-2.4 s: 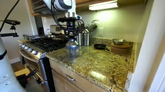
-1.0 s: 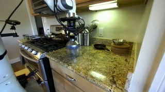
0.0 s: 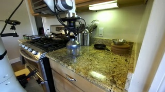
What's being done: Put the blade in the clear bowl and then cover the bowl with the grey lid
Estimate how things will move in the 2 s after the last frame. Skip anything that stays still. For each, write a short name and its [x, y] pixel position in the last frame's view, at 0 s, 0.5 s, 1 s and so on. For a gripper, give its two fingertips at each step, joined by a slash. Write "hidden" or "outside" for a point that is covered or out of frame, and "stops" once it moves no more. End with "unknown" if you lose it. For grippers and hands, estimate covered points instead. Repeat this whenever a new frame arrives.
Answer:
gripper: [75, 40]/[70, 40] [76, 40]/[71, 40] [78, 41]/[70, 42] [79, 42]/[70, 43] [78, 39]/[69, 40]

